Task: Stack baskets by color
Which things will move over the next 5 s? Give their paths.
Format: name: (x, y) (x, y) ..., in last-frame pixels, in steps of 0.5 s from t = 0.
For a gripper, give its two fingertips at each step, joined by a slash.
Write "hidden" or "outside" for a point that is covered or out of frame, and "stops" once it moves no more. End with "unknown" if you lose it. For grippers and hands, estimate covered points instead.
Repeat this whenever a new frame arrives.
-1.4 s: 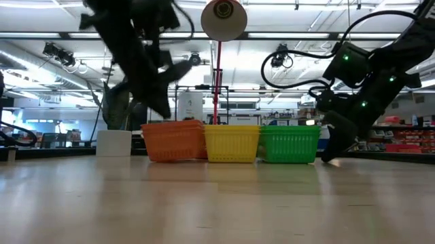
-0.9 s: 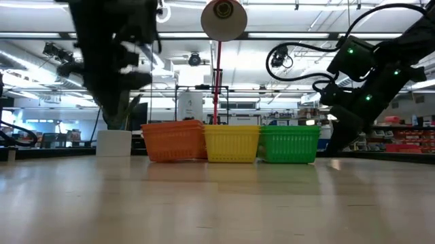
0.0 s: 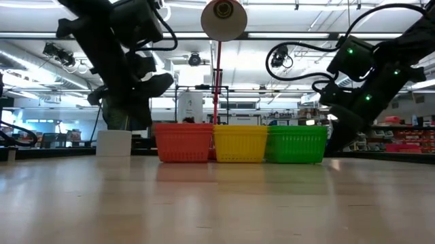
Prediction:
robot's left gripper: (151, 125)/(151, 125) (142, 127)/(143, 127) (140, 110)/(140, 110) (135, 87)/(136, 86) (136, 87)/(137, 87) (145, 85)/(146, 84) (137, 63)/(137, 61) (112, 24)/(110, 22) (112, 62)/(110, 60) (112, 55)/(110, 54) (112, 55)/(111, 54)
robot's right gripper: (325, 153)/(325, 153) (314, 148)/(315, 148) (320, 147)/(320, 147) (338, 86)/(337, 87) (368, 22)/(367, 23) (356, 36)/(356, 36) (349, 45)/(348, 46) (349, 44)/(348, 45) (349, 44)/(348, 45) (361, 35)/(360, 36) (363, 34)/(362, 35)

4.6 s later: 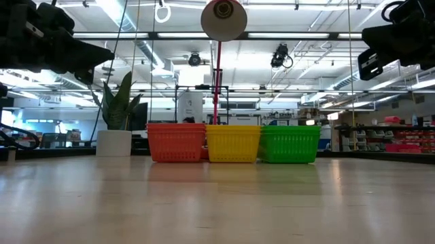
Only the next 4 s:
robot's right gripper: (363, 33)/(362, 35) (363, 34)/(362, 35) (356, 42)/(355, 43) (349, 47)/(348, 48) stops

